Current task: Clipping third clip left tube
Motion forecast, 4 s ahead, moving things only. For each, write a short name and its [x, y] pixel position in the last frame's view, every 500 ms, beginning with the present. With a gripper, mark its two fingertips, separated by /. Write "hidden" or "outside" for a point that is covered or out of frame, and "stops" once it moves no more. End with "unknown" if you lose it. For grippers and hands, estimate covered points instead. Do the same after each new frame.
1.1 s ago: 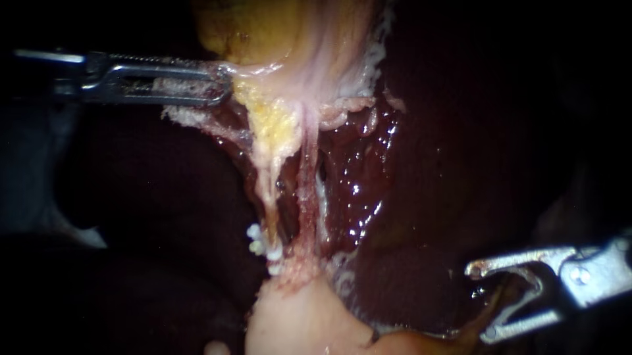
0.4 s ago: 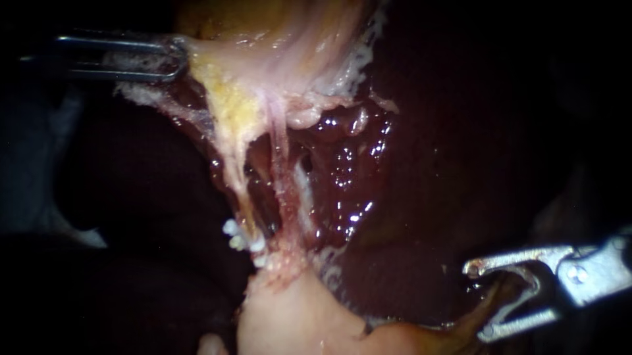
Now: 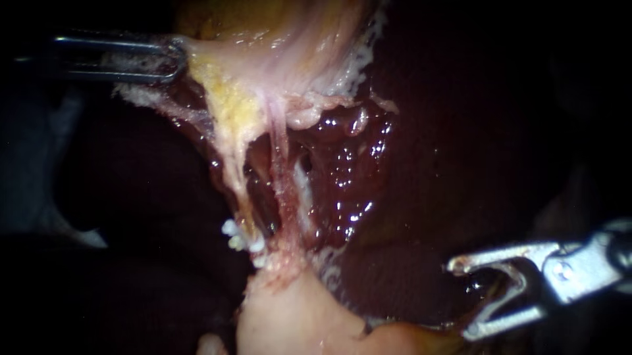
white surgical clip: [501, 292] [410, 256] [324, 205] [308, 190] [293, 190] [259, 195] [226, 191] [214, 186] [208, 186]
right gripper: [448, 265]/[464, 333] [363, 229]/[367, 300] [282, 180]/[276, 245] [269, 166]/[261, 226] [255, 167]/[250, 224] [218, 170]/[217, 231] [188, 167]/[183, 227] [177, 168]/[170, 217] [170, 174]/[164, 208]

